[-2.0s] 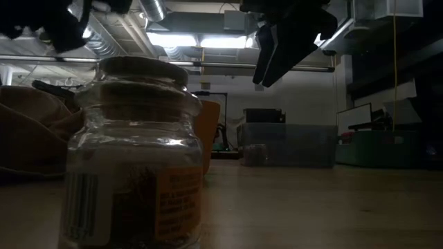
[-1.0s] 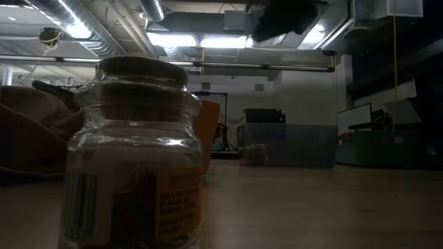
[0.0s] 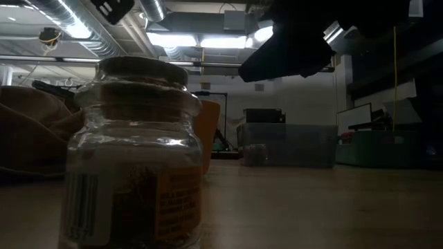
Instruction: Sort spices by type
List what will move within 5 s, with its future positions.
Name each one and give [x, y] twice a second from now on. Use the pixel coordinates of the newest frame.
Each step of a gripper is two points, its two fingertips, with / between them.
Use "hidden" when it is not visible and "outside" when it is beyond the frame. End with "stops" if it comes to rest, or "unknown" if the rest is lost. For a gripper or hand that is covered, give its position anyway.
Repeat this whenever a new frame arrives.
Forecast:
glass spice jar with orange label: [133, 160] [133, 160] [133, 160] [133, 160] [133, 160] [133, 160] [133, 160] [182, 165] [187, 165] [173, 83] [168, 7]
robot's left gripper: outside [123, 33]/[106, 24] [144, 46]/[87, 14] [108, 89]/outside [152, 116]/[72, 98] [146, 107]/[59, 71] [148, 109]/[66, 71] [164, 163]/[99, 160] [166, 160]/[98, 158] [129, 47]/[75, 10] outside
robot's right gripper: [270, 19]/[242, 75] [270, 19]/[242, 75] [267, 13]/[242, 75] outside/[243, 70] [289, 17]/[255, 96] [231, 101]/[224, 130] [141, 115]/[180, 141] [89, 98]/[159, 134] [96, 122]/[157, 147] [108, 29]/[145, 76] outside

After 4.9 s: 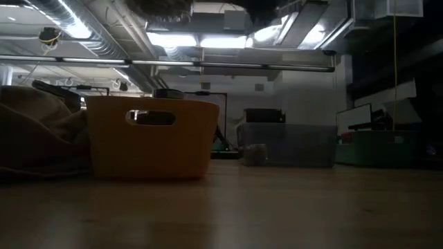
glass spice jar with orange label: [159, 1] [204, 30] [248, 58] [267, 85] [269, 120] [273, 138] [272, 142] [272, 146] stops
robot's left gripper: outside outside [95, 9]/outside [106, 37]/[107, 30] [107, 50]/[108, 43] [108, 50]/[108, 44] [108, 50]/[108, 44] [108, 52]/[108, 49] [107, 60]/[110, 58] [108, 72]/[112, 70] [109, 79]/[105, 71]
robot's right gripper: outside outside/[201, 5] [234, 50]/[240, 55] [254, 82]/[259, 85] [250, 114]/[256, 115] [252, 131]/[258, 133] [256, 137]/[263, 138] [243, 80]/[249, 83] [291, 61]/[293, 65] [311, 103]/[313, 110] [321, 120]/[322, 125]

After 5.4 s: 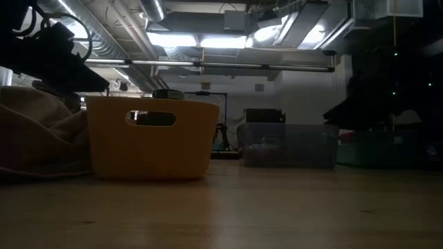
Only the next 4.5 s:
robot's right gripper: [324, 118]/[324, 125] [323, 95]/[324, 102] [330, 69]/[330, 75] [332, 69]/[334, 74] [335, 106]/[338, 110] [335, 106]/[337, 110] [338, 78]/[336, 85] [346, 69]/[339, 76] stops

